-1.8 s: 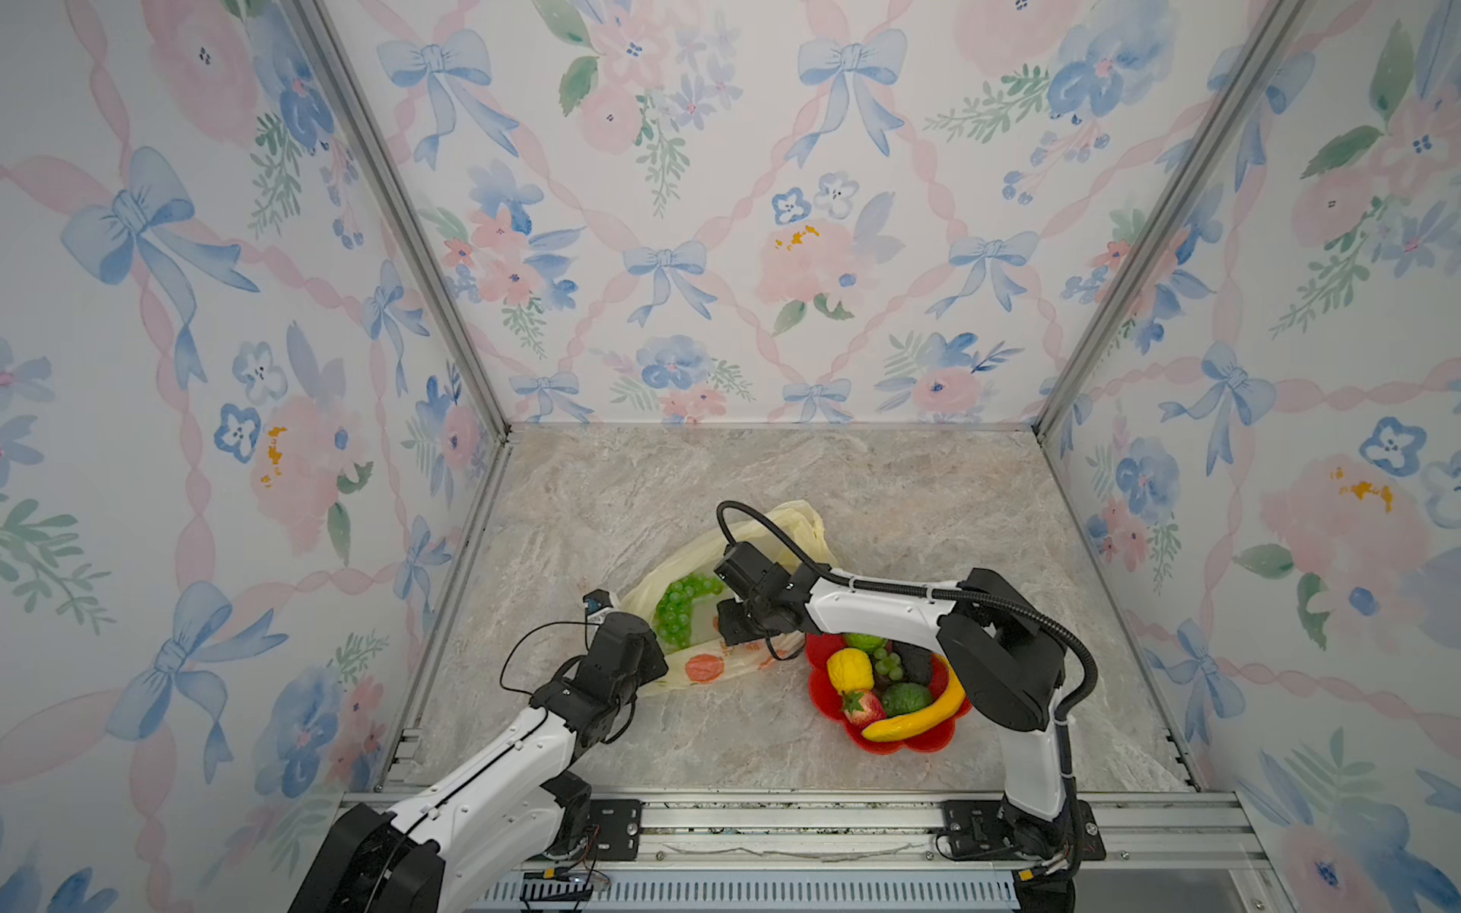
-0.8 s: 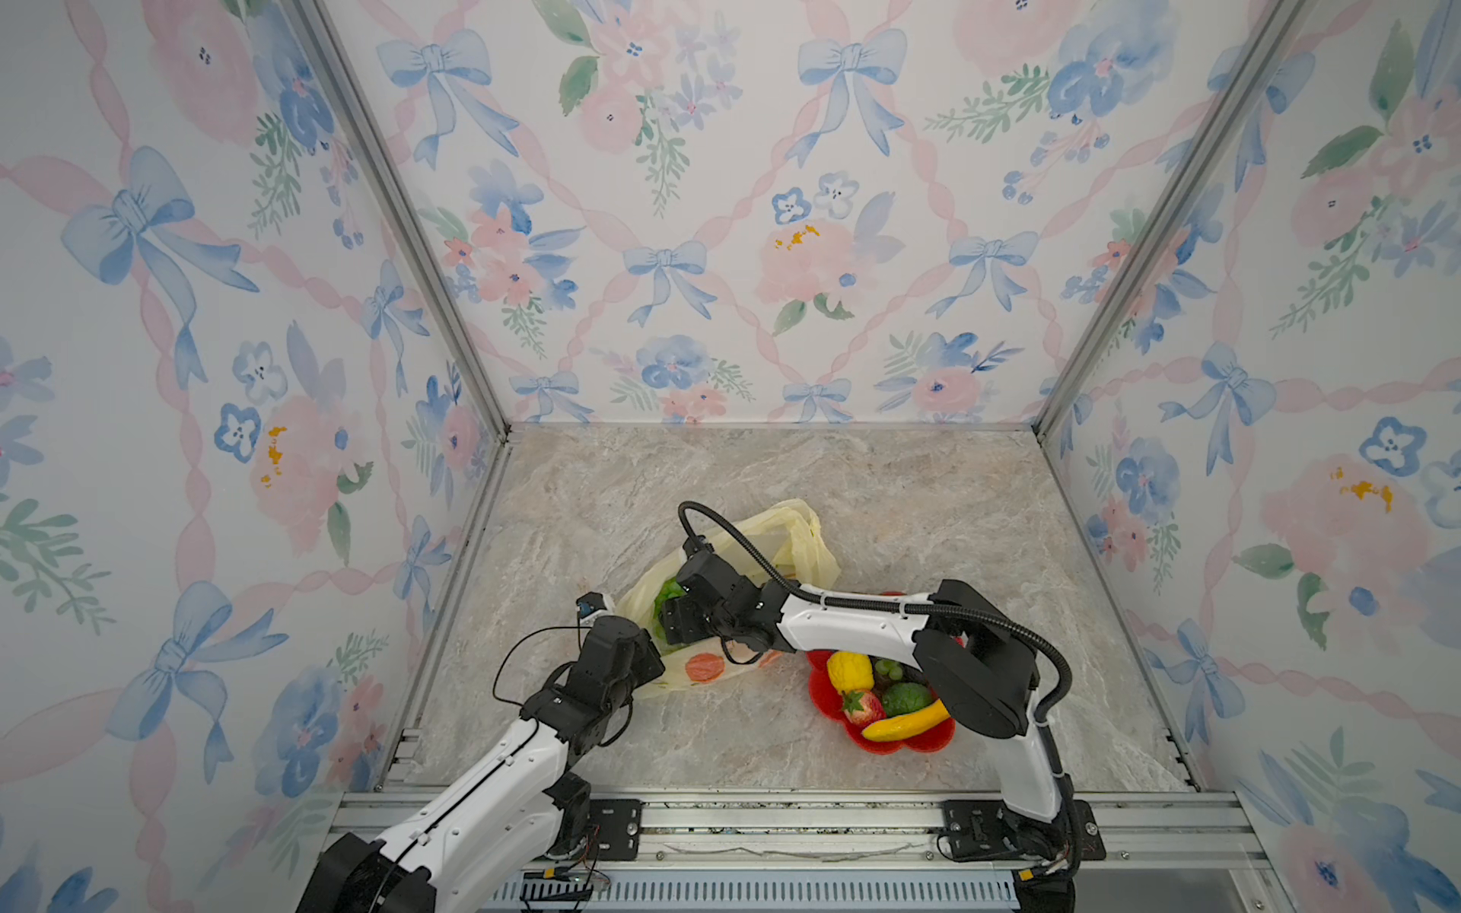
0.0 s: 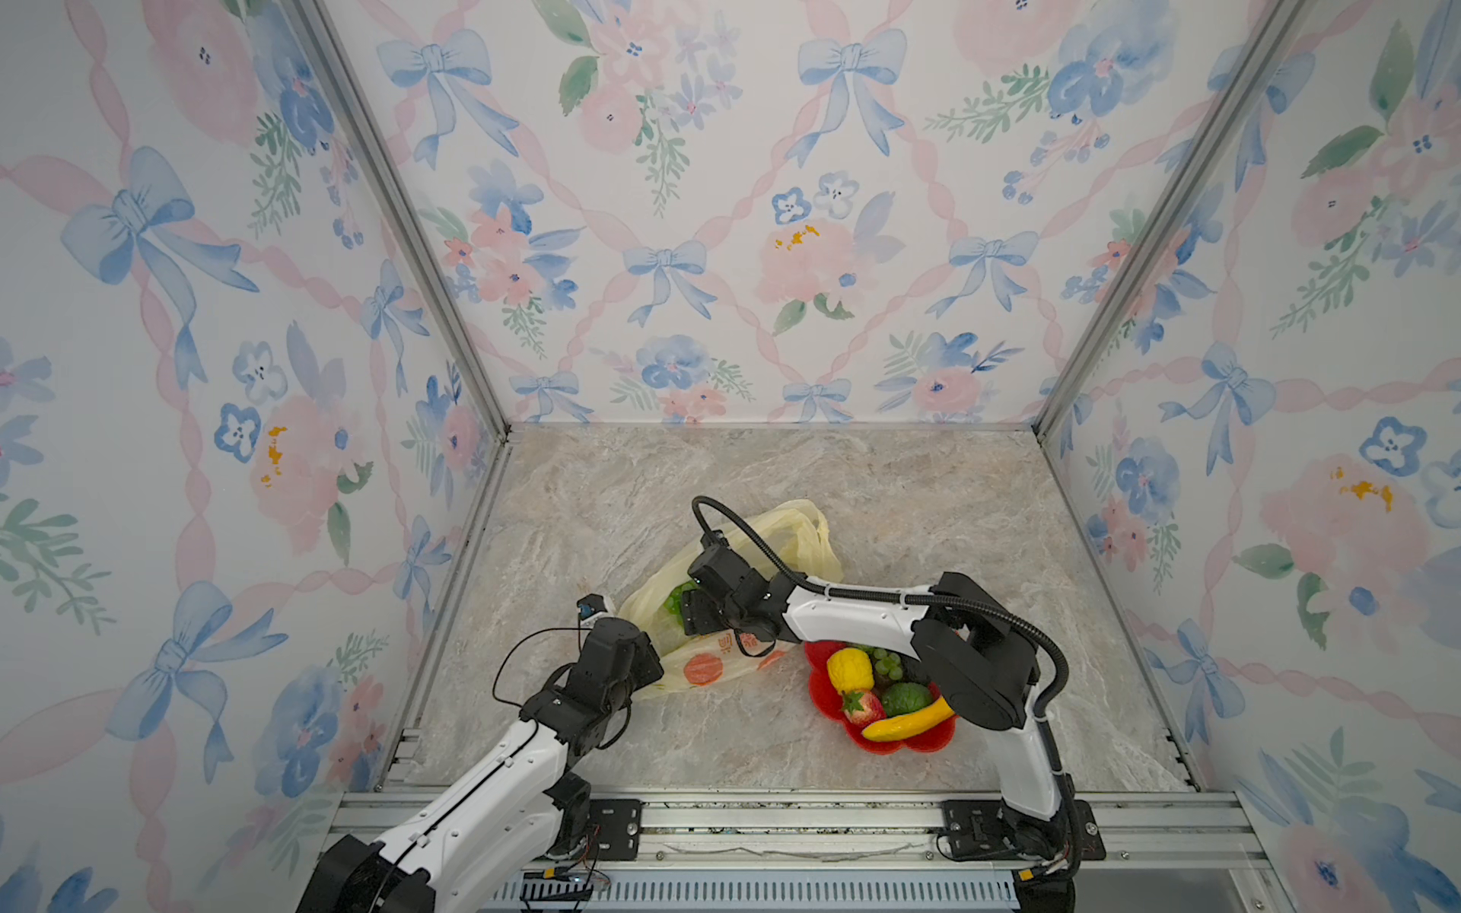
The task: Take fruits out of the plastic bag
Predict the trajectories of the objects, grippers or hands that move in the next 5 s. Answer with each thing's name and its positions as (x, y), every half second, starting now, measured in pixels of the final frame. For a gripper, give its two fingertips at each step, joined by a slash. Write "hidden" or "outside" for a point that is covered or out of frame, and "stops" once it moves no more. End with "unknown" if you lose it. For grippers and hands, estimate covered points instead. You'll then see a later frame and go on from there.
green grape bunch: (692, 603) (699, 605) (699, 605) (699, 603) (701, 600) (705, 598) (707, 591) (713, 588) (730, 587) (792, 593) (891, 610)
yellow plastic bag: (730, 600) (730, 598) (733, 598) (733, 596) (733, 596) (733, 596) (729, 592) (717, 585) (707, 579) stops
robot's left gripper: (644, 641)/(644, 641) (648, 643)/(648, 643) (649, 643)/(649, 642) (650, 644)/(650, 644) (650, 644)/(651, 644) (650, 642)/(650, 642) (646, 635)/(646, 635) (635, 623)/(635, 623) (621, 617)/(621, 617) stops
robot's right gripper: (681, 608)/(723, 599) (656, 604)/(702, 589) (665, 603)/(703, 589) (674, 600)/(697, 591) (673, 598)/(695, 591) (680, 594)/(697, 588) (687, 585)/(702, 581) (690, 573)/(705, 568) (704, 595)/(720, 590) (769, 588)/(786, 582) (880, 601)/(897, 600)

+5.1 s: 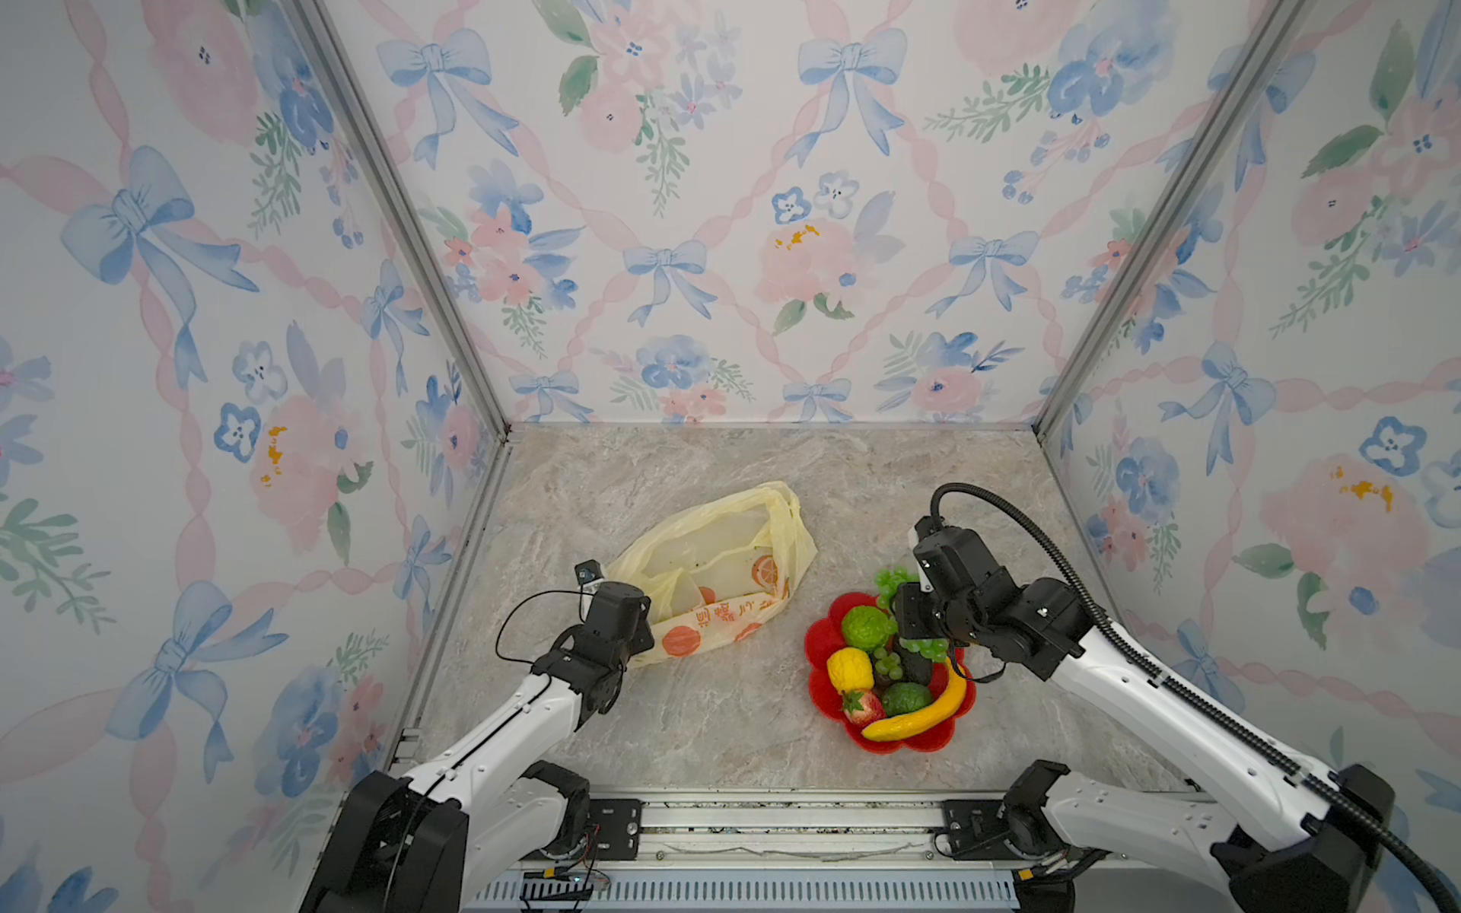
green grape bunch: (911, 614) (918, 619) (914, 631) (918, 645) (917, 649) (916, 650) (915, 651) (915, 651) (911, 649) (884, 638) (843, 623)
yellow plastic bag: (710, 573) (710, 573) (710, 573) (710, 573) (724, 561) (758, 531) (798, 487) stops
red bowl of fruit: (890, 671) (890, 671) (890, 671) (890, 671) (890, 671) (890, 671) (890, 671) (890, 671) (885, 669) (858, 659) (820, 647)
robot's left gripper: (621, 611)/(621, 611) (622, 611)/(623, 611) (623, 610)/(623, 610) (624, 611)/(624, 611) (626, 613)/(626, 613) (663, 557)/(663, 557) (722, 487)/(722, 487) (705, 470)/(749, 469) (659, 513)/(711, 504) (623, 568)/(674, 552) (606, 586)/(658, 569)
robot's right gripper: (892, 604)/(910, 603) (900, 607)/(917, 608) (895, 627)/(916, 629) (889, 643)/(921, 647) (889, 644)/(942, 651) (918, 614)/(980, 628) (953, 622)/(1007, 658) (953, 637)/(992, 683) (943, 634)/(971, 682) (903, 628)/(935, 672) (856, 609)/(891, 648)

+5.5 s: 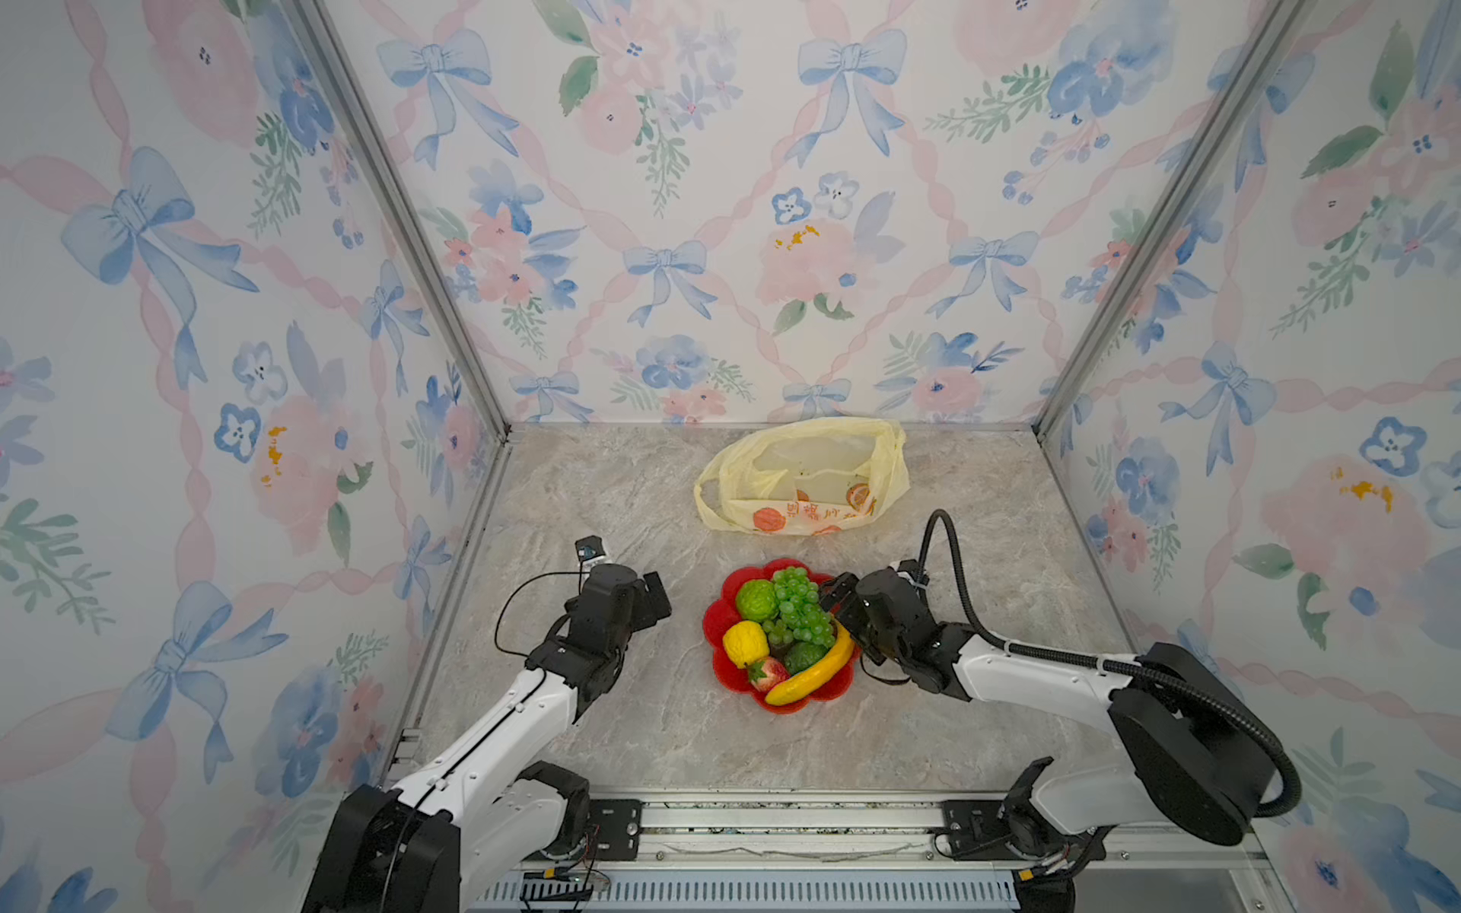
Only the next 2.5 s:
robot's left gripper: (601, 591)/(654, 573) (584, 588)/(638, 567) (542, 561)/(598, 538) (545, 560)/(603, 550) stops
robot's right gripper: (820, 587)/(855, 624) (866, 569)/(906, 603) (950, 543)/(1010, 561) (964, 560)/(1024, 570) (939, 552)/(993, 554) (939, 547)/(994, 549)

